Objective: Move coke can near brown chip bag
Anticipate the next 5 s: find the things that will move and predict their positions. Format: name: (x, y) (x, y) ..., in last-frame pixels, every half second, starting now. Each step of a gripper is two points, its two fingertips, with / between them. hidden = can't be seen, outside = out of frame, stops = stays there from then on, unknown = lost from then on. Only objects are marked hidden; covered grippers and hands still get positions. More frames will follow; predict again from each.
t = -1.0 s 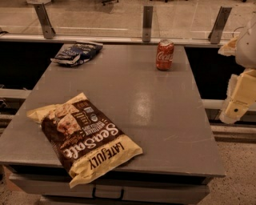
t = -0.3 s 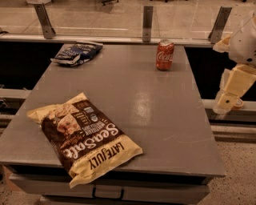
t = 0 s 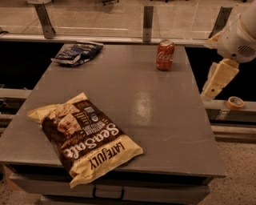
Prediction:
red coke can: (165, 55) (165, 55) (165, 55) (165, 55) (165, 55) (163, 57) (158, 62) (146, 59) (134, 55) (131, 57) (124, 62)
robot gripper with yellow fingers: (205, 98)/(205, 44) (181, 86)/(186, 42) (169, 76)/(177, 42) (164, 68)/(172, 43) (159, 59)/(167, 43) (157, 59)/(161, 50) (153, 61)/(156, 53) (141, 58)/(145, 50) (130, 54)/(134, 46) (127, 56)/(131, 48) (119, 63)/(122, 54)

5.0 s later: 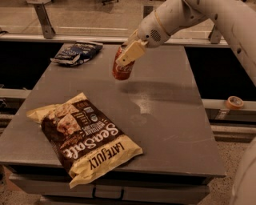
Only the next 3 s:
red coke can: (124, 62) (115, 70) (111, 80) (107, 88) stops
robot gripper with yellow fingers: (119, 63)/(122, 54) (110, 71)/(114, 61) (104, 81)/(109, 71) (100, 90)/(105, 80) (99, 94)/(104, 80) (99, 98)/(104, 76) (98, 106)/(104, 67)

